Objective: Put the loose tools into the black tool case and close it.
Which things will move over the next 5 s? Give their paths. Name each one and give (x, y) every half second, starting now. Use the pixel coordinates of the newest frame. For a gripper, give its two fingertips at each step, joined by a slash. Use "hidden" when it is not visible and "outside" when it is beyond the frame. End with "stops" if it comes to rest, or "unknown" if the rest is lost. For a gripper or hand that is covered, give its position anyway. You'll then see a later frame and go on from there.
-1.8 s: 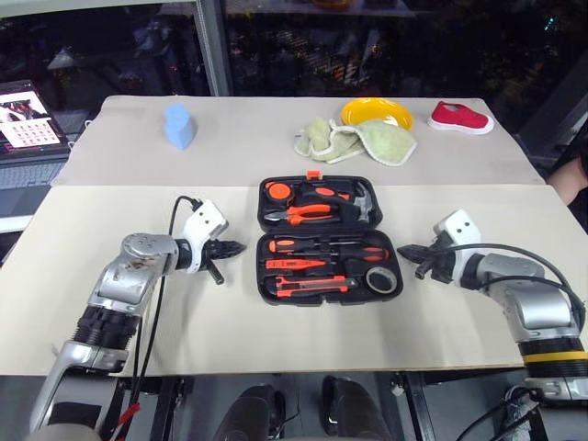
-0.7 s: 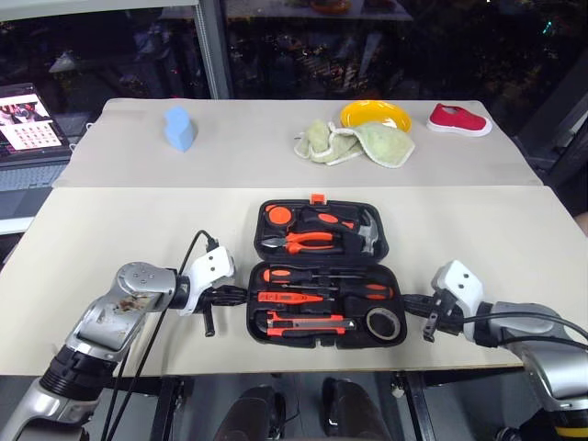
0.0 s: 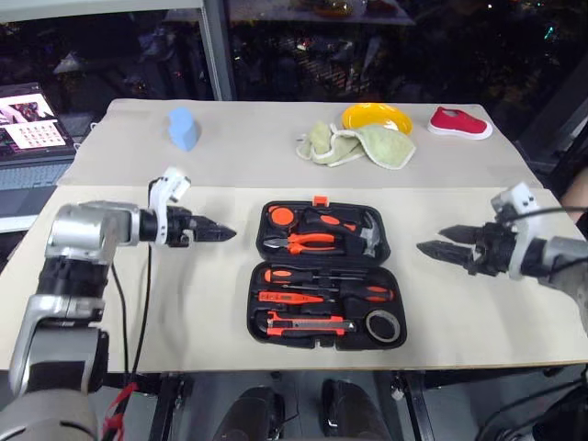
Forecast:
black tool case: (325, 276) (324, 276) (323, 275) (326, 260) (329, 240) (323, 242) (317, 243) (309, 262) (301, 282) (307, 285) (308, 274)
left gripper: (235, 235)/(236, 232) (262, 239)/(267, 235) (261, 240)/(263, 237) (261, 230)/(261, 227) (262, 218)/(261, 214) (257, 216)/(254, 213) (251, 215)/(247, 212) (220, 235)/(203, 223) (183, 257)/(149, 235) (242, 222)/(237, 214) (267, 240)/(266, 236)
right gripper: (416, 245)/(438, 232) (386, 245)/(395, 239) (382, 244)/(385, 241) (386, 231)/(387, 228) (391, 216)/(393, 213) (387, 227)/(390, 223) (384, 238)/(388, 233) (395, 289)/(404, 273) (410, 349)/(424, 318) (375, 348)/(377, 345) (372, 303)/(374, 300)

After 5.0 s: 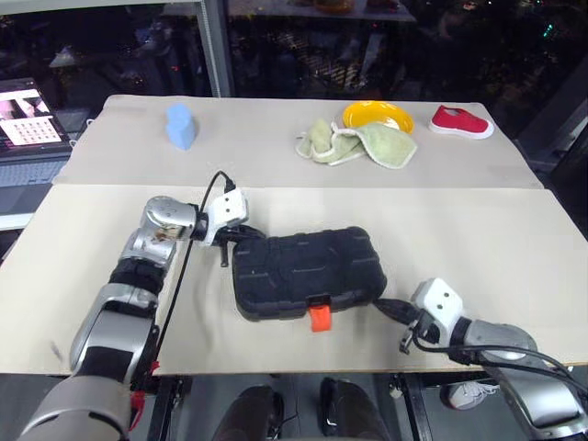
black tool case: (308, 274) (318, 283) (317, 282) (321, 282) (318, 280) (313, 273) (312, 273) (312, 273) (310, 273) stops
left gripper: (267, 240)/(266, 236) (269, 250)/(269, 247) (298, 278)/(300, 276) (306, 277)/(309, 274) (304, 275)/(307, 272) (319, 281)/(322, 278) (319, 279)/(322, 277) (319, 278)/(322, 275) (319, 276)/(322, 274) stops
right gripper: (372, 303)/(374, 300) (393, 309)/(395, 306) (356, 336)/(356, 333) (344, 336)/(345, 333) (334, 325)/(337, 322) (341, 296)/(343, 293) (337, 304)/(339, 301) (333, 312)/(335, 309) (330, 312)/(337, 307) (328, 310)/(340, 302) (326, 308)/(344, 297)

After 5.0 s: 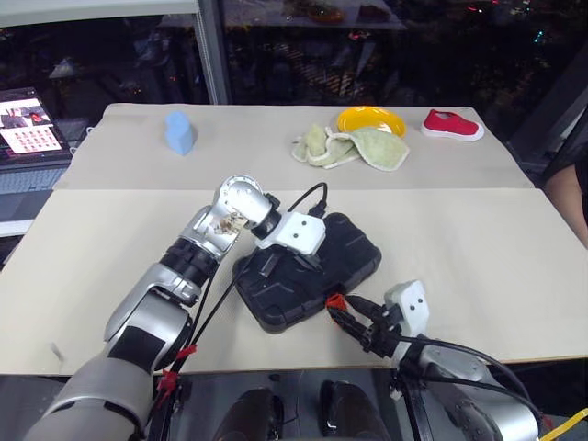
right gripper: (326, 308)/(344, 297) (326, 312)/(344, 301) (327, 315)/(346, 304) (328, 318)/(349, 301) (328, 322)/(351, 299) (339, 325)/(354, 309) (345, 321)/(346, 318) (344, 316)/(346, 313) (352, 323)/(354, 321) (346, 310)/(349, 307) (340, 310)/(343, 307)

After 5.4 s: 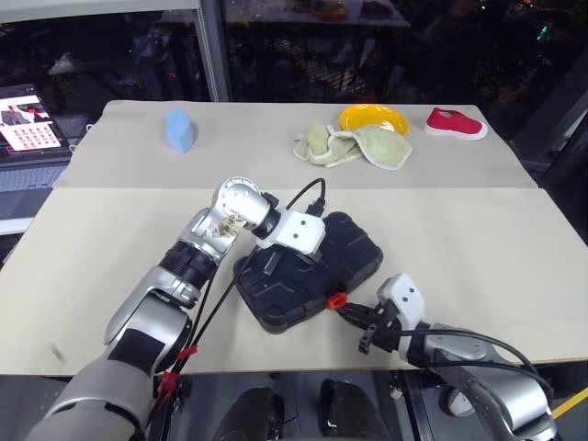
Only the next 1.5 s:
left gripper: (322, 267)/(325, 265) (324, 268)/(327, 266) (313, 274)/(316, 266) (239, 277)/(243, 247)
right gripper: (335, 310)/(338, 306) (334, 306)/(337, 303) (355, 296)/(360, 287) (429, 309)/(444, 275)

